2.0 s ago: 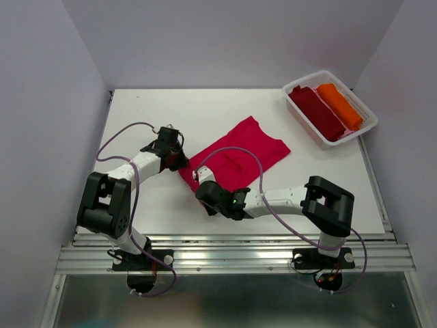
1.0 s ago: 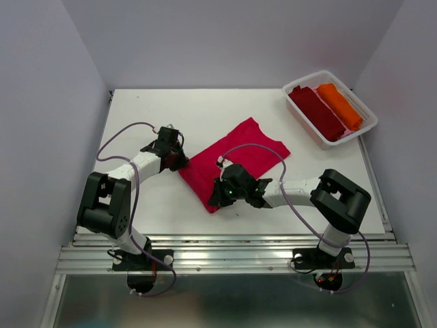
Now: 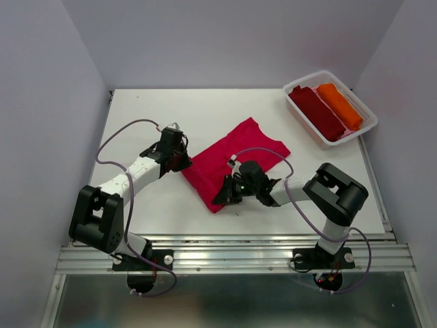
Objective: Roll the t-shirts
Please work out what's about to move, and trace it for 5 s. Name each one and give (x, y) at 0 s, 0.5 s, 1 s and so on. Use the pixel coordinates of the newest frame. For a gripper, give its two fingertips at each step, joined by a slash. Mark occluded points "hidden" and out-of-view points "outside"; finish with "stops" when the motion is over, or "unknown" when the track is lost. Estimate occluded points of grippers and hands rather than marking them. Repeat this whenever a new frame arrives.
robot's left gripper: (189, 164)/(189, 164) (192, 171)/(192, 171) (196, 168)/(196, 168) (199, 162)/(199, 162) (190, 157)/(190, 157) (194, 162)/(194, 162) (192, 155)/(192, 155) (191, 161)/(191, 161) (184, 144)/(184, 144) (133, 148)/(133, 148) (132, 153)/(132, 153)
robot's right gripper: (212, 203)/(212, 203) (214, 202)/(215, 202) (215, 200)/(222, 200) (224, 186)/(224, 185) (220, 192)/(220, 192) (221, 194)/(221, 194) (224, 190)/(224, 190) (223, 193)/(223, 193) (220, 184)/(220, 184) (196, 187)/(205, 181) (195, 186)/(204, 179)

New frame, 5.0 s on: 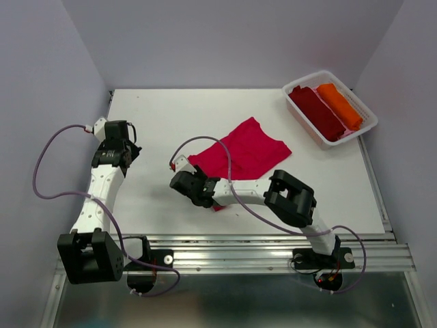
crimson t-shirt: (235, 161) (235, 161) (217, 174) (219, 173) (221, 173) (221, 173) (221, 172) stops
robot's left gripper: (132, 153)/(132, 153) (135, 155)/(135, 155) (134, 154)/(134, 154) (134, 154)/(134, 154) (135, 153)/(135, 153) (137, 153)/(137, 153) (147, 157)/(147, 157) (179, 171)/(179, 171) (187, 170)/(187, 170) (190, 166)/(190, 166) (193, 163)/(193, 163)
robot's right gripper: (195, 186)/(204, 179) (200, 184)/(200, 184) (183, 194)/(183, 194) (188, 190)/(188, 190) (195, 188)/(195, 188) (198, 186)/(198, 186) (200, 184)/(202, 185) (201, 183)/(206, 184) (205, 171)/(215, 170) (219, 192)/(219, 192) (226, 196)/(226, 196)

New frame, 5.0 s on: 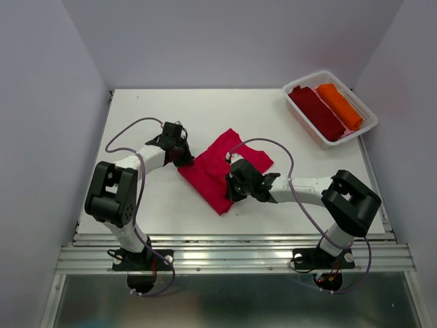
robot's left gripper: (193, 162)/(193, 162) (174, 130)/(174, 130) (147, 142)/(147, 142) (147, 145)/(147, 145) (148, 147)/(148, 147) (148, 147)/(148, 147) (148, 148)/(149, 148) (152, 150)/(152, 150) (183, 170)/(183, 170) (192, 172)/(192, 172) (195, 172)/(195, 172)
robot's right gripper: (226, 196)/(226, 196) (207, 187)/(215, 183) (192, 191)/(204, 183) (199, 191)/(202, 189) (198, 192)/(198, 192) (195, 190)/(195, 190) (199, 186)/(199, 186) (203, 185)/(203, 185) (205, 184)/(205, 184) (205, 185)/(205, 185) (206, 184)/(212, 186)

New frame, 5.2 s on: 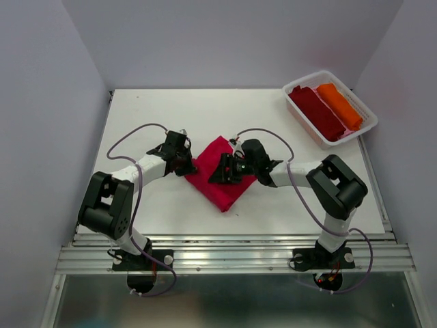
robot's left gripper: (195, 171)/(195, 171) (196, 168)/(196, 168) (196, 168)/(196, 168) (196, 168)/(196, 168) (196, 168)/(196, 168) (194, 168)/(194, 168) (194, 168)/(194, 168) (195, 166)/(195, 166) (208, 171)/(208, 171) (211, 174)/(211, 174) (211, 174)/(211, 174)
robot's right gripper: (208, 182)/(216, 183) (211, 192)/(224, 188) (210, 202)/(225, 194) (212, 199)/(224, 192) (217, 197)/(219, 196) (216, 201)/(218, 200) (218, 203)/(219, 202) (219, 204)/(219, 204) (219, 203)/(220, 203) (228, 192)/(238, 190) (224, 197)/(224, 197)

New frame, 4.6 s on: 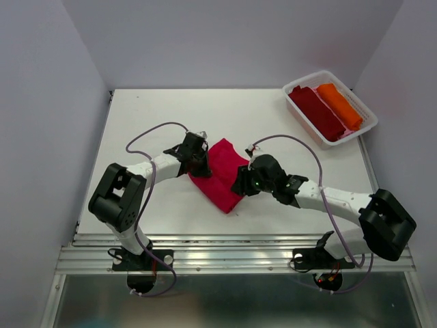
robot's left gripper: (211, 174)/(211, 174) (211, 173)/(211, 173) (206, 156)/(206, 156) (200, 167)/(200, 167) (200, 168)/(200, 168) (210, 172)/(210, 172) (211, 179)/(211, 179) (216, 176)/(216, 176) (212, 171)/(212, 171) (199, 171)/(199, 171) (202, 168)/(202, 168)
robot's right gripper: (229, 190)/(236, 189) (224, 198)/(224, 198) (229, 197)/(229, 197) (229, 197)/(229, 197) (229, 197)/(229, 197) (227, 187)/(227, 187) (221, 189)/(221, 189) (220, 185)/(220, 185) (221, 191)/(221, 191) (225, 192)/(225, 192) (225, 193)/(225, 193)

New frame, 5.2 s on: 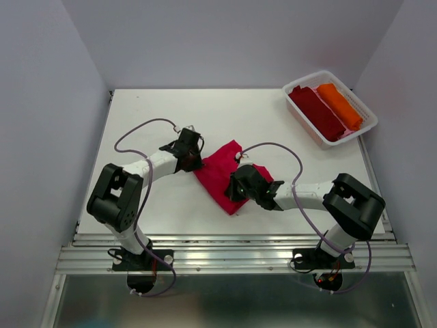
crimson t-shirt: (232, 177) (232, 177) (232, 179) (232, 180) (232, 179) (233, 179) (226, 183) (216, 188) (216, 187) (221, 184) (223, 184)
robot's left gripper: (200, 166)/(200, 166) (195, 166)/(195, 166) (199, 171)/(199, 171) (192, 160)/(192, 160) (162, 150)/(162, 150) (159, 152)/(159, 152) (159, 153)/(159, 153) (159, 153)/(159, 153) (158, 152)/(158, 152) (161, 155)/(161, 155) (188, 171)/(188, 171)
robot's right gripper: (225, 194)/(225, 194) (225, 194)/(225, 194) (231, 194)/(231, 194) (215, 191)/(220, 188) (206, 197)/(216, 189) (211, 196)/(217, 191) (215, 193)/(215, 193) (199, 201)/(199, 201) (200, 197)/(200, 197) (208, 192)/(208, 192) (213, 188)/(213, 188)

